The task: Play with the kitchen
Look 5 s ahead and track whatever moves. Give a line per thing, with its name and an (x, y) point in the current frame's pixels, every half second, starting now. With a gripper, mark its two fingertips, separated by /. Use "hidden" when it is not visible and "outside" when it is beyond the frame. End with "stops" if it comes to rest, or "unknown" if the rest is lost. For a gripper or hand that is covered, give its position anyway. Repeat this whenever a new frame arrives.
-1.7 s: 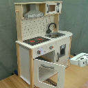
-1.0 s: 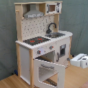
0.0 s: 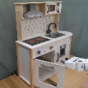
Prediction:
gripper: (62, 61)/(66, 59) (60, 62)/(64, 61) (59, 63)/(63, 64) (59, 67)/(62, 68) (58, 70)/(61, 73) (58, 72)/(61, 76) (57, 73)/(60, 78) (57, 72)/(59, 78) (56, 71)/(58, 78) (56, 70)/(58, 78) (58, 68)/(59, 76)

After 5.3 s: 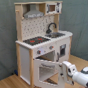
white oven door with window: (49, 75) (49, 73) (49, 71) (47, 70) (46, 69) (45, 69) (44, 68) stops
gripper: (60, 66)/(61, 74) (62, 62)/(62, 69) (60, 58)/(61, 65) (58, 56)/(59, 63) (56, 57)/(57, 63) (54, 55)/(55, 62) (53, 56)/(55, 63) (56, 57)/(57, 63) (58, 55)/(60, 62) (60, 52)/(61, 59) (59, 51)/(61, 56)

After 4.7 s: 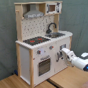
gripper: (60, 52)/(61, 58) (59, 51)/(61, 56) (57, 51)/(60, 55) (56, 49)/(59, 53) (54, 49)/(58, 52) (52, 48)/(56, 51) (51, 47)/(55, 50) (50, 46)/(53, 49) (51, 48)/(51, 48) stops

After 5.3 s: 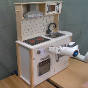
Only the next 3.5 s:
gripper: (51, 48)/(51, 48) (51, 48)/(51, 48) (51, 48)/(51, 48) (51, 48)/(51, 48) (51, 48)/(51, 48) (50, 49)/(52, 47) (48, 48)/(52, 46) (49, 47)/(54, 46)

